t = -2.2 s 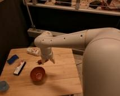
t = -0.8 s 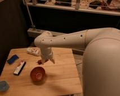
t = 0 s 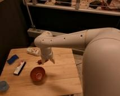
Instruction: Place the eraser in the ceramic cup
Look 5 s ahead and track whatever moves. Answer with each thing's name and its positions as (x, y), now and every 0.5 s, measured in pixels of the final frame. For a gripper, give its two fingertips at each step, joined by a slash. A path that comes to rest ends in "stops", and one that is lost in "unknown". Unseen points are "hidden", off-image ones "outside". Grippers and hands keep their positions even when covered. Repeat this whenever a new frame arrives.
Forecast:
robot's right gripper: (42, 63)/(54, 62) (36, 65)/(48, 63) (21, 69)/(35, 66) (18, 69)/(32, 67) (18, 70)/(32, 68) (18, 70)/(32, 68) (18, 70)/(32, 68) (18, 70)/(32, 68) (18, 69)/(32, 67) (23, 61)/(35, 60) (20, 58)/(32, 57)

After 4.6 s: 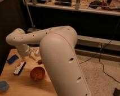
robot's right gripper: (23, 60)/(35, 59) (20, 58)/(31, 57) (17, 59)/(27, 59) (16, 59)/(26, 60) (16, 59)/(26, 60) (14, 61)/(25, 61) (13, 61)/(25, 61) (11, 62)/(22, 61) (14, 63)/(24, 62) (15, 64)/(25, 64) (18, 65)/(24, 65)

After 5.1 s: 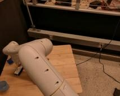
black and white eraser: (20, 69) (19, 67) (17, 66) (14, 66) (12, 68) (10, 71) (10, 72) (10, 71) (6, 73) (4, 77) (3, 80)
robot's right gripper: (19, 65)/(23, 65) (20, 64)/(21, 64) (17, 60)/(18, 60) (12, 58)/(13, 58) (8, 61)/(9, 61) (4, 65)/(5, 64) (4, 66)/(4, 65) (3, 66)/(3, 65) outside outside outside

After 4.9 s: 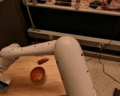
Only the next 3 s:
black and white eraser: (3, 80) (2, 81) (1, 82) (0, 83) (0, 83) stops

